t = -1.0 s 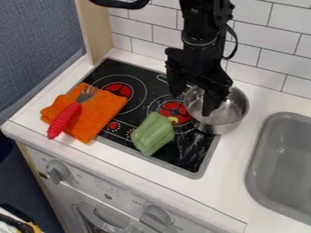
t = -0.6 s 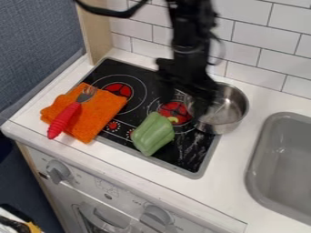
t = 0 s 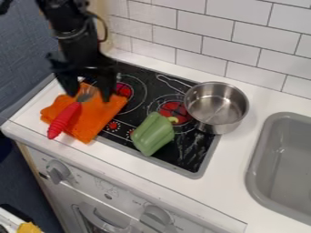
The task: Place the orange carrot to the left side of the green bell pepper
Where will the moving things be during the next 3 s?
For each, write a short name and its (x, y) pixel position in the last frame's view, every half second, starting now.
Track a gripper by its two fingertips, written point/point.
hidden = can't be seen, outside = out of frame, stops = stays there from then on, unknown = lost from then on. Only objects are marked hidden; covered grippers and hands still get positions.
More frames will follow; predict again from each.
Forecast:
fork with red handle: (69, 113) (68, 113) (68, 113) (68, 112) (86, 98) (116, 101) (129, 120)
black robot gripper: (72, 96)/(106, 101) (43, 112)/(77, 117) (46, 117)/(73, 122) (49, 123)/(68, 126) (66, 108)/(84, 114) (95, 112)/(113, 119) (108, 129)/(127, 137)

